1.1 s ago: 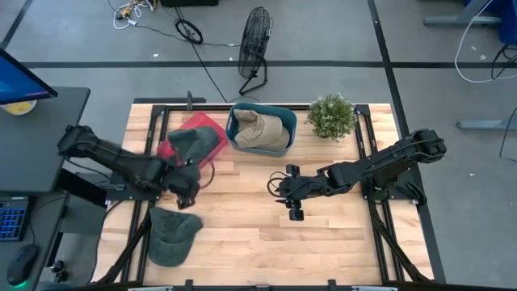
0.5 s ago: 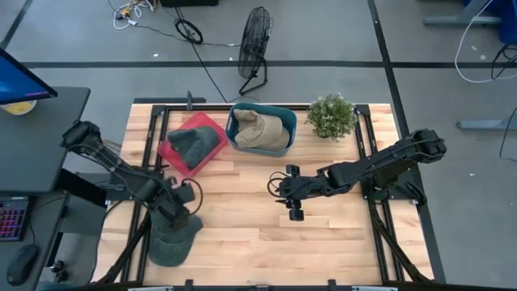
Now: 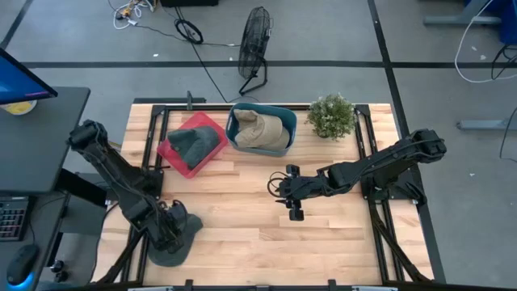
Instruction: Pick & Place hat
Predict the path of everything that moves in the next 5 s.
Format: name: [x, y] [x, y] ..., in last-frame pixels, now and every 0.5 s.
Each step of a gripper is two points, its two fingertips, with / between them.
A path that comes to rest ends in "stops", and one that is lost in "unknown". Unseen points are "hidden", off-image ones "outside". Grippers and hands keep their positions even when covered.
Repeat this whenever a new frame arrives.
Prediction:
dark green cap: [173, 235] [173, 235] [175, 234] [188, 221] [203, 197] [195, 151] [186, 140] [186, 142] [187, 144] stops
robot's left gripper: [177, 229]/[180, 238] [184, 233]/[189, 241] [190, 235]/[190, 237] [204, 227]/[205, 228] [217, 198]/[218, 199] [207, 158]/[207, 159] [204, 144]/[204, 145] [199, 150]/[200, 150] [203, 151]/[204, 155] [202, 144]/[206, 153] [177, 143]/[177, 143]

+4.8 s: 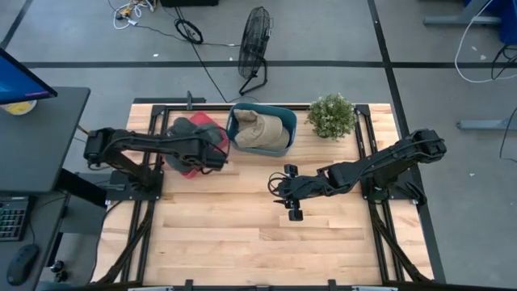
robot's left gripper: [186, 140]/[189, 144] [181, 150]/[181, 150] [186, 150]/[186, 150] [193, 145]/[193, 145] [198, 156]/[198, 156] [198, 161]/[198, 161] [196, 166]/[196, 166] [197, 173]/[197, 173] stops
robot's right gripper: [274, 201]/[273, 191] [274, 201]/[273, 191] [274, 201]/[273, 191] [269, 201]/[268, 191] [289, 186]/[287, 175] [308, 175]/[307, 165] [316, 173]/[315, 163] [319, 174]/[319, 165] stops

